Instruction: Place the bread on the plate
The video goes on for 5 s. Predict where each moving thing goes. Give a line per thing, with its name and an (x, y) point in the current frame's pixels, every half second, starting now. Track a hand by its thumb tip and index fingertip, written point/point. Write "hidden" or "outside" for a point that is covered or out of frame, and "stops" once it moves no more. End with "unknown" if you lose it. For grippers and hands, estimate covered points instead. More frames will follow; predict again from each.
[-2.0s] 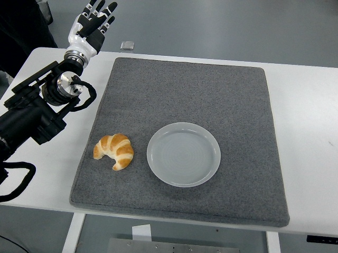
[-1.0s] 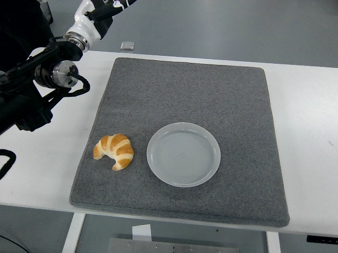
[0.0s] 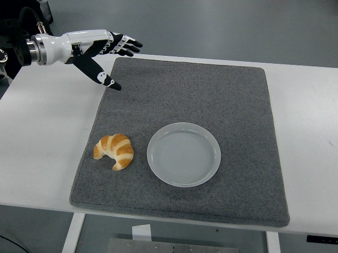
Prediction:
croissant bread: (115, 151) (115, 151) (115, 151) (115, 151) (115, 151) (115, 151) (115, 151) (114, 147) (115, 143) (126, 131) (146, 100)
round grey plate: (184, 154) (184, 154) (184, 154) (184, 154) (184, 154) (184, 154) (184, 154) (182, 154) (176, 154) stops
dark grey felt mat: (183, 141) (183, 141) (183, 141) (183, 141) (183, 141) (183, 141) (183, 141) (181, 141) (176, 140) stops
white and black robot hand: (120, 89)/(142, 45) (96, 136)/(137, 107) (97, 152)/(139, 129) (101, 160)/(142, 137) (104, 161)/(144, 139) (104, 165)/(142, 146) (109, 162)/(138, 152) (113, 155)/(134, 150) (115, 150)/(134, 146) (126, 137)/(145, 134) (145, 106)/(166, 102)

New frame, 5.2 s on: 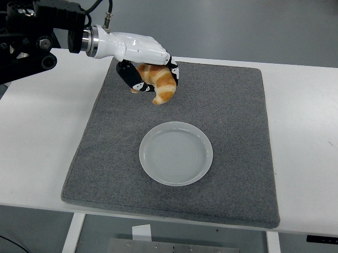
croissant bread: (155, 83) (187, 79) (205, 123) (182, 147) (172, 153) (172, 155) (174, 154) (177, 152) (181, 150) stops
white and black robot hand: (155, 89)/(176, 85) (186, 85)/(210, 82) (202, 128)/(227, 129) (181, 150)/(203, 153) (172, 155)/(192, 158) (171, 157)/(191, 160) (172, 156)/(193, 158) (173, 157)/(207, 150) (185, 137)/(226, 109) (181, 65)/(188, 23) (141, 14)/(123, 0)

